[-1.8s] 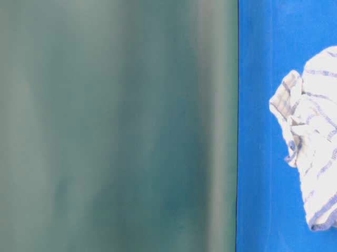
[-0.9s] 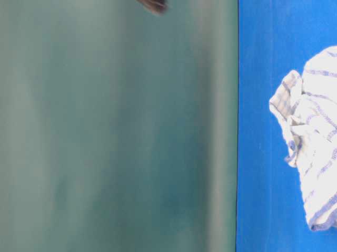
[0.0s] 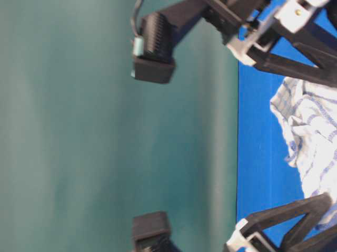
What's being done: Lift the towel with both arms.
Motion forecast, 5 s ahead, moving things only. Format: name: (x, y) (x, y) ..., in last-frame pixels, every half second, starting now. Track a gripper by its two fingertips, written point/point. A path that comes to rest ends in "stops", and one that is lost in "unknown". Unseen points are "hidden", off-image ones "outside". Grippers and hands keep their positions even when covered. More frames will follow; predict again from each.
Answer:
white towel with blue stripes: (318, 137) (318, 136) (314, 140) (223, 159) (143, 158) (102, 153) (152, 152) (269, 154) (314, 155) stops
left gripper: (330, 198)/(336, 226) (334, 192)/(336, 199) (310, 204)/(314, 208) (171, 221)/(174, 225) outside outside outside (60, 209)/(65, 215) (137, 211)/(141, 222) (262, 214)/(264, 233) (336, 219)/(336, 240)
right gripper: (333, 80)/(336, 66) (336, 81)/(336, 75) (319, 91)/(323, 87) (169, 90)/(174, 86) outside outside outside (65, 67)/(71, 61) (141, 75)/(145, 66) (264, 86)/(265, 73) (336, 97)/(336, 81)

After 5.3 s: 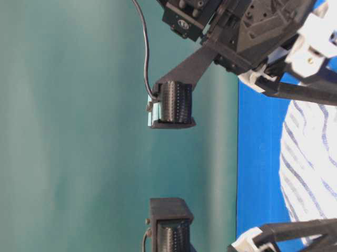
white towel with blue stripes: (314, 155) (315, 155) (249, 167) (114, 178) (58, 183) (131, 151) (313, 134) stops
left gripper: (336, 223)/(336, 241) (336, 230)/(336, 235) (201, 228)/(204, 234) (55, 243)/(59, 248) outside outside outside (161, 200)/(171, 224) (207, 198)/(215, 222) (270, 197)/(274, 219) (333, 195)/(333, 216)
right gripper: (336, 101)/(336, 87) (336, 103)/(336, 97) (202, 103)/(206, 98) (86, 104)/(90, 100) outside outside outside (161, 73)/(171, 58) (207, 68)/(215, 51) (270, 62)/(274, 43) (333, 55)/(333, 35)

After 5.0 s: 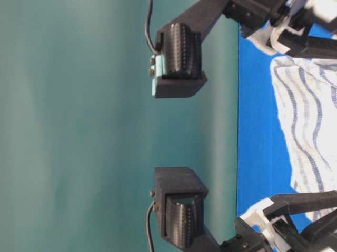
white towel with blue stripes: (313, 134) (314, 131) (264, 149) (145, 180) (80, 190) (140, 187) (309, 176) (313, 176) stops
left gripper: (336, 195)/(336, 216) (336, 205)/(336, 211) (216, 220)/(220, 225) (78, 236)/(81, 241) outside outside outside (88, 238)/(90, 245) (233, 244)/(238, 251) (324, 247)/(333, 251) (336, 247)/(336, 251)
right gripper: (336, 55)/(336, 34) (336, 61)/(336, 55) (227, 88)/(232, 83) (79, 94)/(85, 90) outside outside outside (71, 109)/(83, 102) (239, 115)/(250, 110) (315, 123)/(336, 123) (335, 126)/(336, 122)

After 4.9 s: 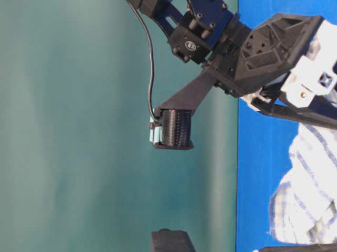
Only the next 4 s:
white towel with blue stripes: (313, 176) (312, 176) (246, 173) (130, 166) (31, 160) (70, 161) (243, 162) (302, 158) (315, 157)
left gripper: (336, 247)/(336, 251) outside (151, 247)/(155, 251) outside outside outside outside (29, 222)/(35, 226) (95, 230)/(102, 236)
right gripper: (336, 126)/(336, 122) (330, 129)/(333, 125) (223, 121)/(228, 117) outside outside outside outside (17, 102)/(33, 95) (111, 101)/(121, 96)

